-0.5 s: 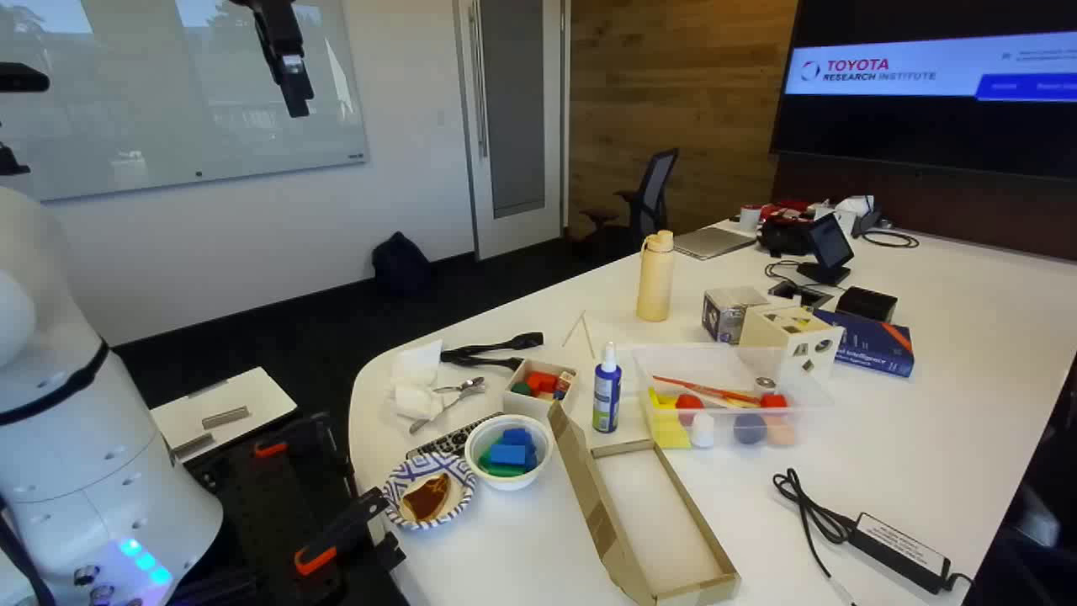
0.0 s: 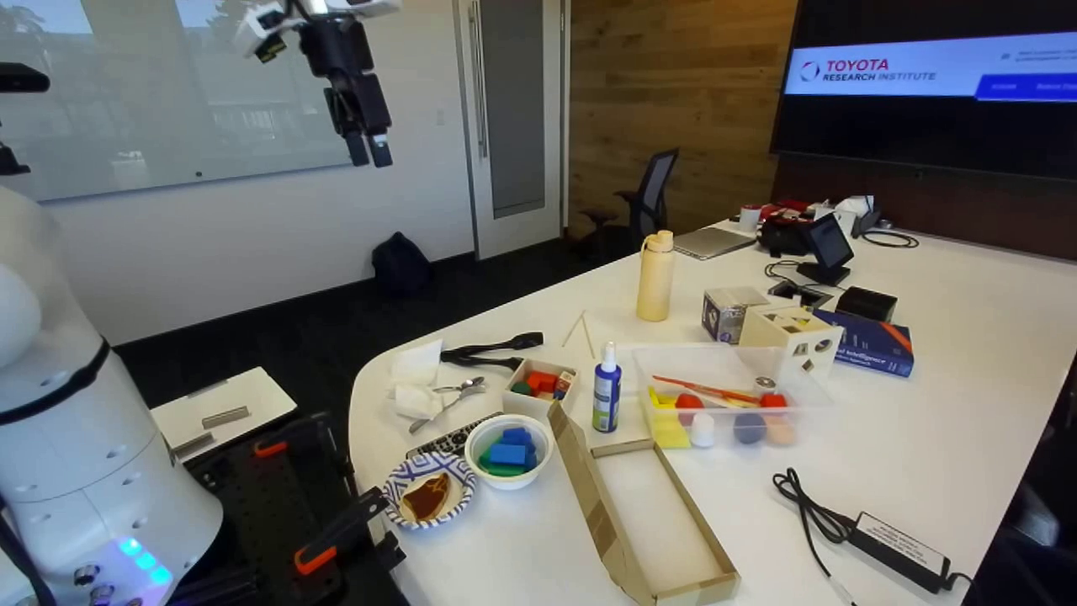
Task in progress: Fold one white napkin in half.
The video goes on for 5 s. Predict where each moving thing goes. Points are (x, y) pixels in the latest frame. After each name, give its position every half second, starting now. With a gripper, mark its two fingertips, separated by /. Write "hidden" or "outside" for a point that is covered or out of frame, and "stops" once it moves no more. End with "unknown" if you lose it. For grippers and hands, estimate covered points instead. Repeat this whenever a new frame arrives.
gripper: (388, 168)/(365, 166) (405, 263)/(377, 247) (409, 318)/(380, 296) (414, 327)/(385, 305) (416, 367)/(392, 341) (421, 379)/(399, 354) (426, 372)/(406, 348) (443, 376)/(421, 356) (443, 383)/(426, 369) (433, 377)/(430, 374) (415, 373)/(415, 373)

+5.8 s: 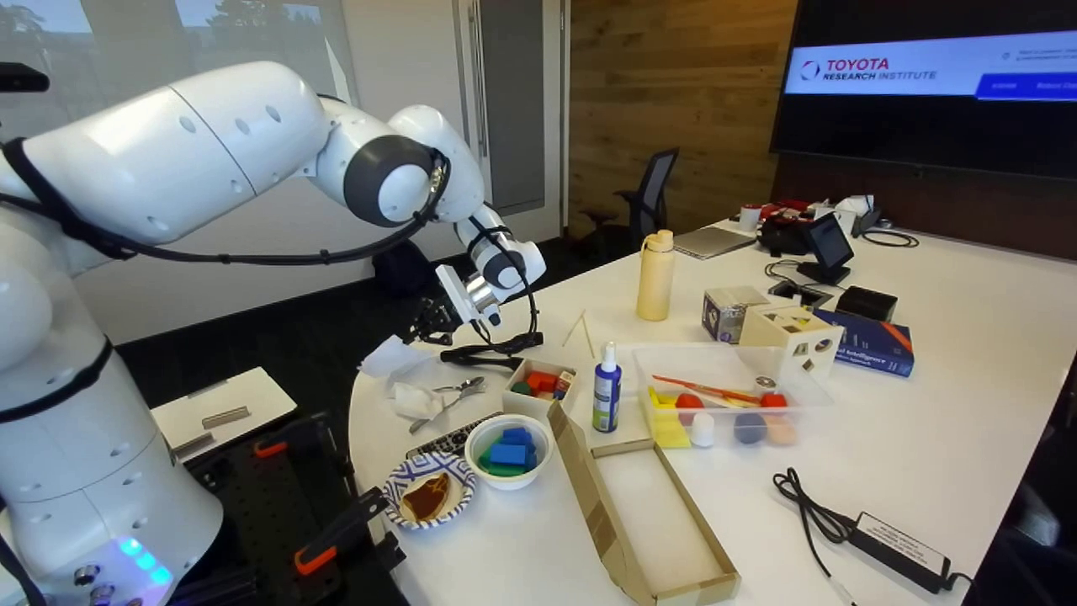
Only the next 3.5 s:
gripper: (406, 344)/(406, 344) (413, 357)/(413, 357) (405, 347)/(405, 347) (414, 346)/(414, 345) (423, 348)/(423, 348) (425, 354)/(426, 342) (419, 330)/(419, 309) (413, 317)/(410, 297)

